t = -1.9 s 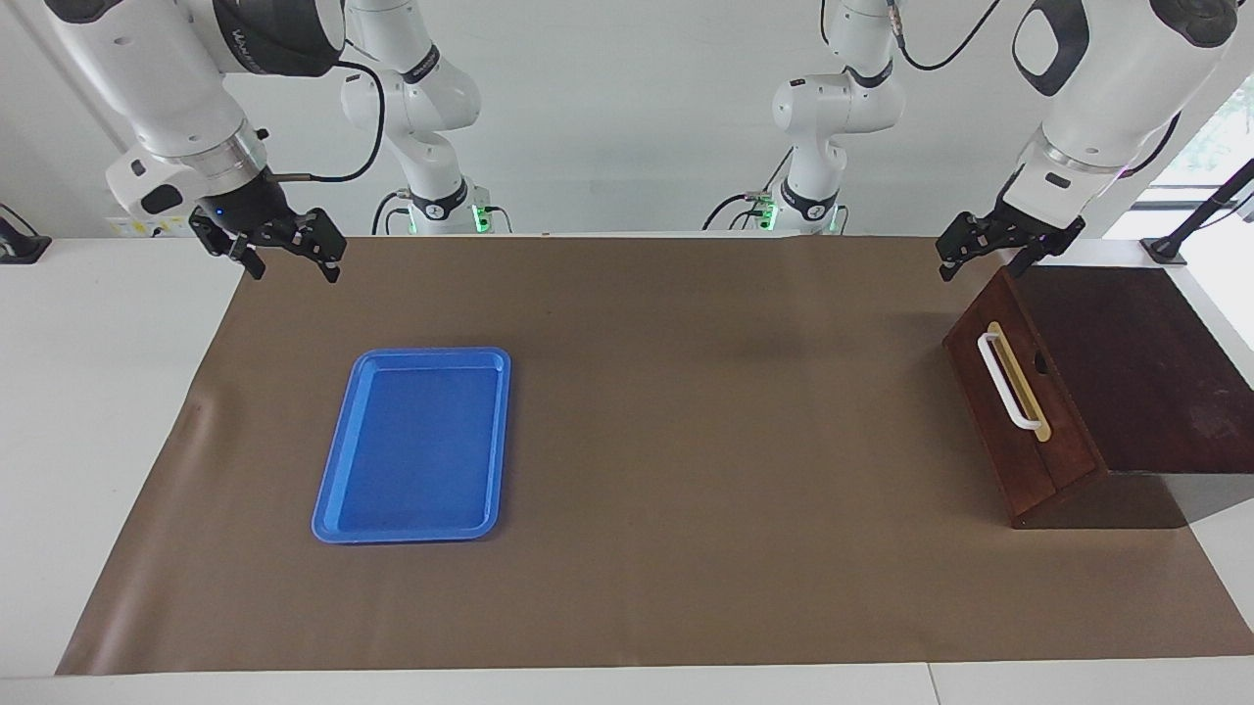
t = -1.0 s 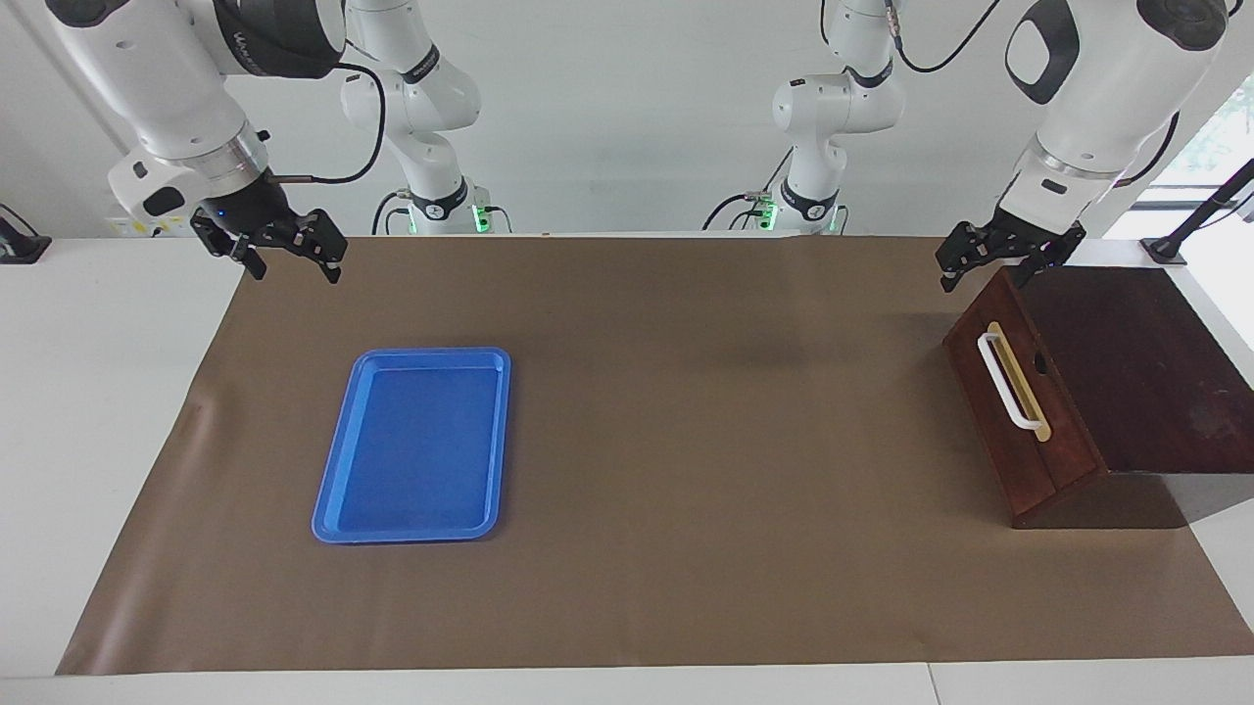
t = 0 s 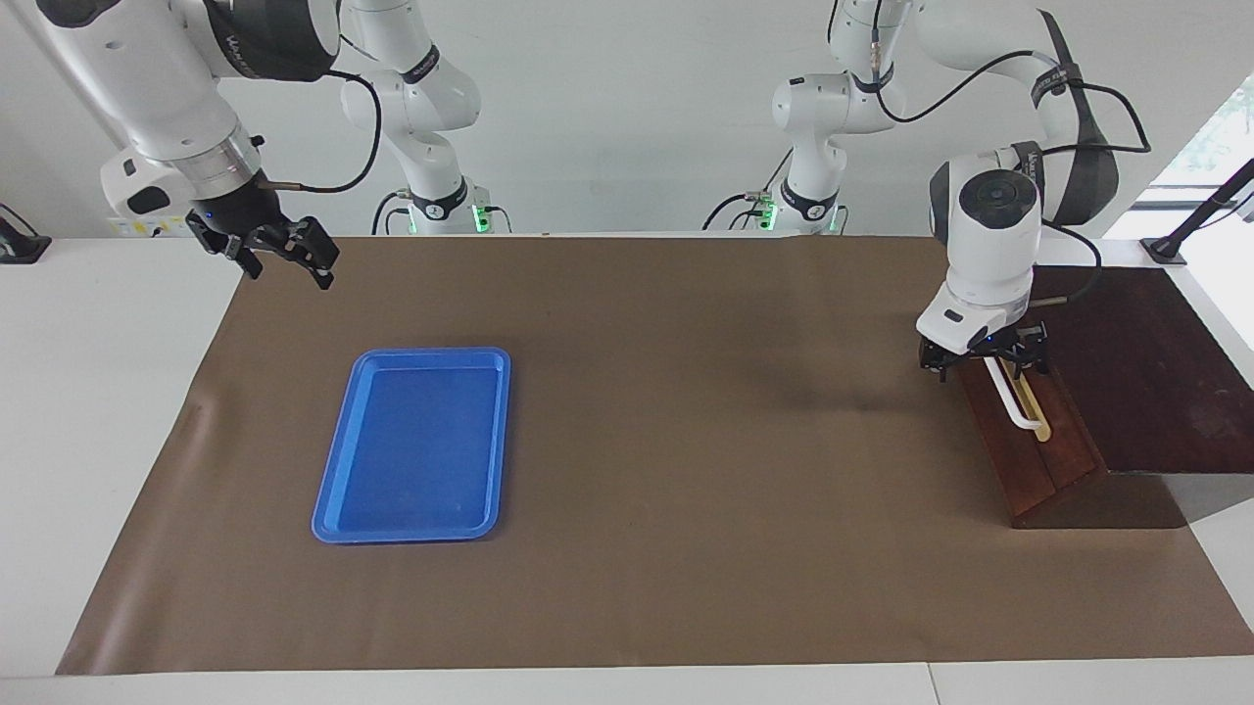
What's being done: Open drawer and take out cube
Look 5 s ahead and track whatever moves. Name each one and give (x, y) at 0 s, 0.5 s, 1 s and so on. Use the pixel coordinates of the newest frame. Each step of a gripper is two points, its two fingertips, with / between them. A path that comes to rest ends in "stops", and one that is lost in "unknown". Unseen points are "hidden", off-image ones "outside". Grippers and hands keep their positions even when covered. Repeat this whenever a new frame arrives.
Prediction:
wooden drawer with white handle: (1070, 390) (1070, 390) (1061, 390) (1011, 390) (993, 390) stops
robot's left gripper: (948, 377)/(1016, 373) (958, 396)/(1024, 393) (937, 405)/(999, 397) (864, 412)/(924, 400) (847, 410)/(905, 400) (855, 387)/(915, 370) (975, 374)/(1012, 336) (1015, 391)/(1002, 342) (1011, 395)/(988, 348) (995, 398)/(974, 358) (1002, 390)/(987, 363)
robot's right gripper: (259, 273)/(325, 282) (270, 283)/(327, 303) (315, 311)/(360, 338) (360, 313)/(388, 351) (398, 311)/(416, 354) (445, 307)/(454, 356) (496, 324)/(501, 374) (516, 341)/(519, 391) (545, 335)/(548, 385) (548, 336)/(553, 387) (547, 329)/(559, 377)

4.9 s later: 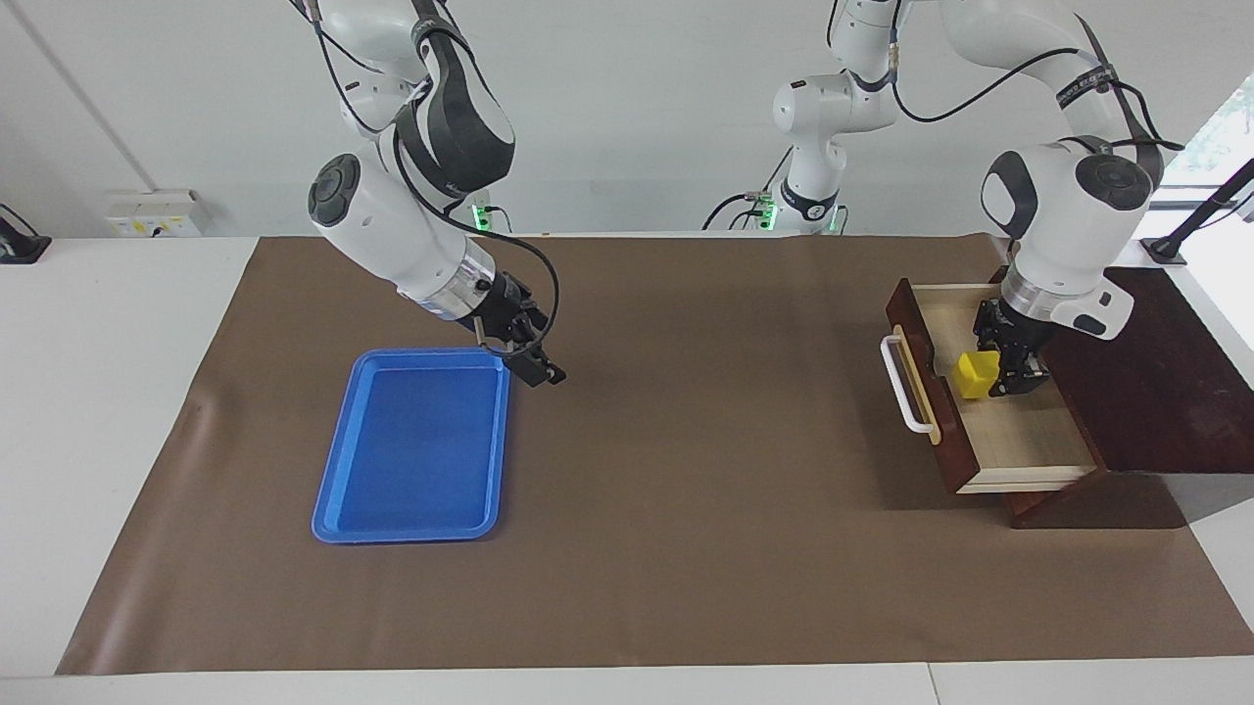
yellow cube: (978, 374) (916, 360) (841, 350) (760, 346) (727, 346) (728, 347) (731, 348) stops
robot's left gripper: (998, 393)/(983, 366) (972, 371)/(955, 341) (850, 368)/(834, 339) (764, 359)/(751, 331) (750, 364)/(736, 337) (751, 364)/(737, 337) (753, 365)/(739, 338) stops
robot's right gripper: (547, 329)/(559, 377) (549, 331)/(562, 379) (576, 336)/(585, 387) (605, 356)/(616, 409) (625, 357)/(639, 409) (654, 344)/(670, 396) (655, 342)/(673, 393) (659, 335)/(684, 383) (653, 334)/(677, 382) (658, 330)/(682, 376) (671, 339)/(697, 385)

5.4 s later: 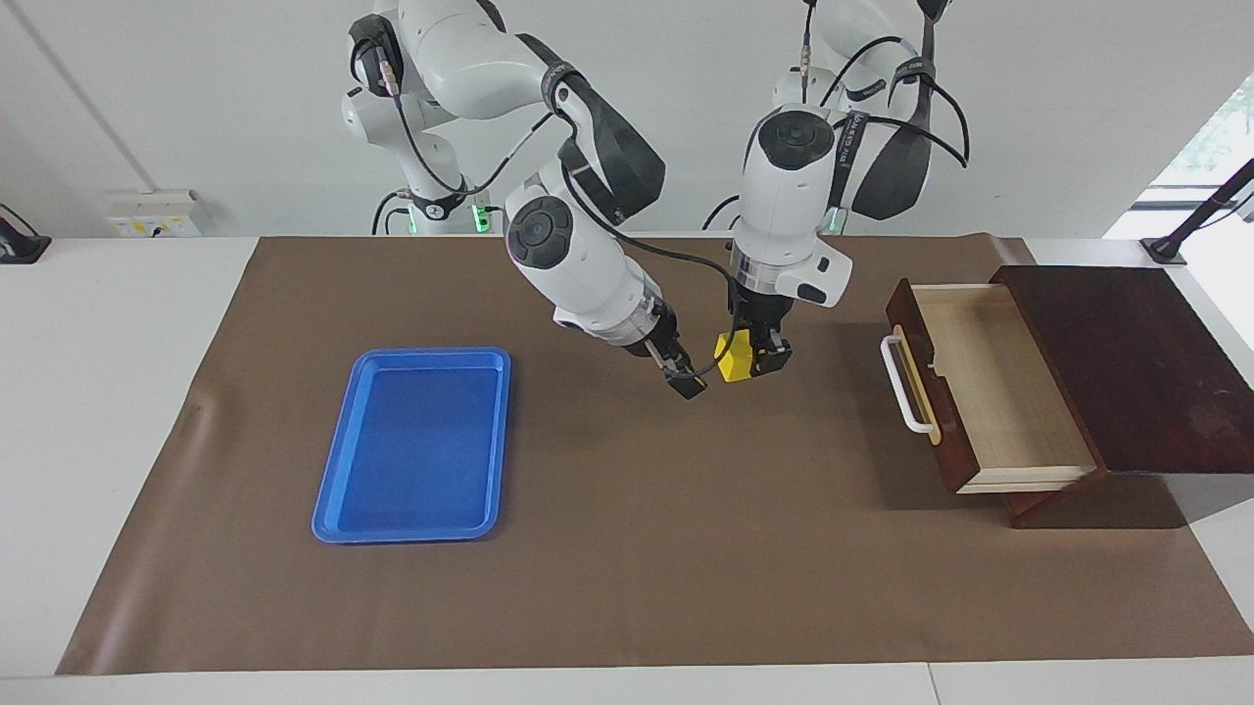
wooden drawer with white handle: (991, 390) (991, 390) (991, 390) (991, 390) (991, 390) (991, 390) (991, 390) (992, 390) (1011, 390) (1061, 390) (1071, 390)
yellow cube: (737, 354) (737, 354) (737, 354) (736, 354) (735, 353) (733, 354) (663, 389) (562, 427) (440, 454) (412, 458) (420, 455)
robot's left gripper: (759, 373)/(744, 346) (759, 373)/(744, 346) (759, 374)/(744, 347) (758, 374)/(744, 347) (753, 373)/(739, 346) (778, 384)/(752, 340) (838, 401)/(815, 351) (901, 407)/(883, 356) (940, 404)/(929, 355) (1034, 400)/(1015, 352) (1035, 399)/(1015, 352)
robot's right gripper: (682, 341)/(708, 386) (698, 341)/(724, 385) (705, 337)/(731, 381) (714, 330)/(740, 373) (717, 344)/(734, 372) (712, 346)/(729, 373) (661, 377)/(677, 406) (493, 427)/(497, 461) (437, 442)/(435, 476) (405, 442)/(399, 474) (416, 441)/(411, 472)

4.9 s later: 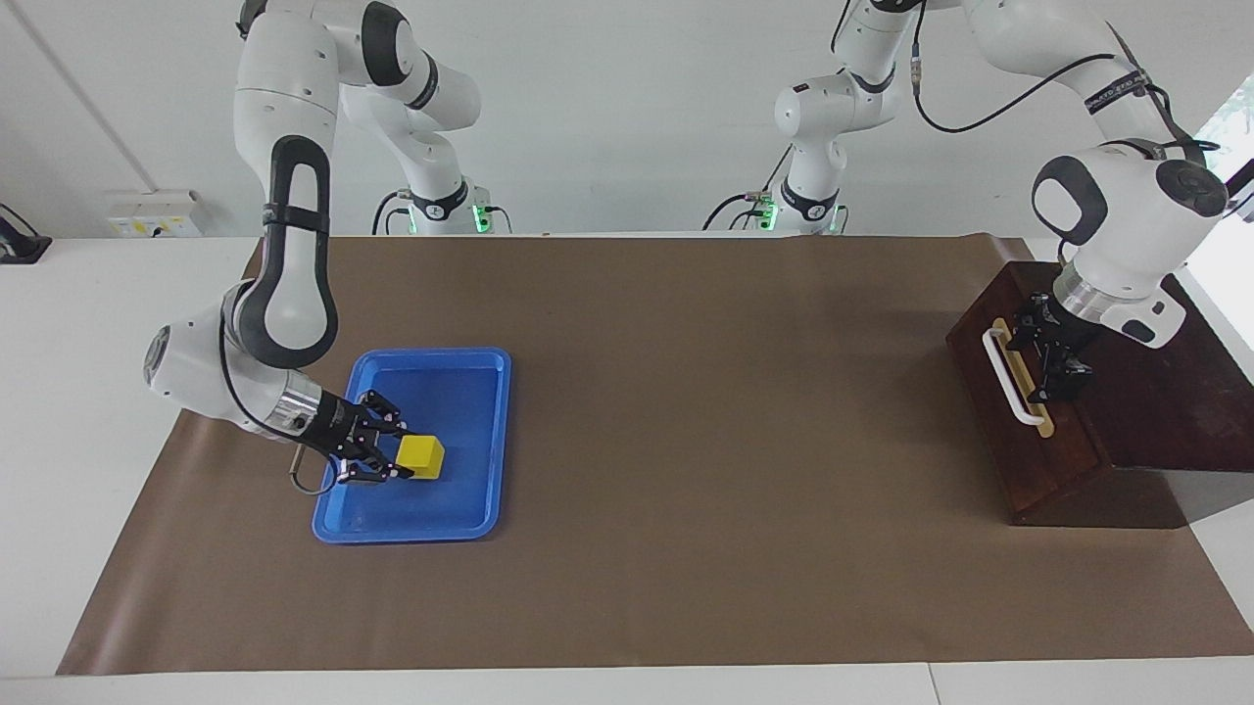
robot's left gripper: (1039, 398)/(1018, 351) (1050, 391)/(1032, 343) (1007, 329)/(1034, 291) (963, 287)/(1018, 275) (947, 276)/(1007, 273) (934, 275)/(995, 274) (936, 275)/(997, 274) (941, 274)/(1003, 273) stops
robot's right gripper: (416, 443)/(410, 474) (417, 438)/(412, 468) (418, 435)/(412, 467) (408, 408)/(401, 451) (365, 353)/(370, 396) (298, 288)/(334, 321) (259, 245)/(319, 262) (264, 248)/(330, 257) (260, 255)/(328, 259) (256, 255)/(325, 258) (248, 257)/(319, 259)

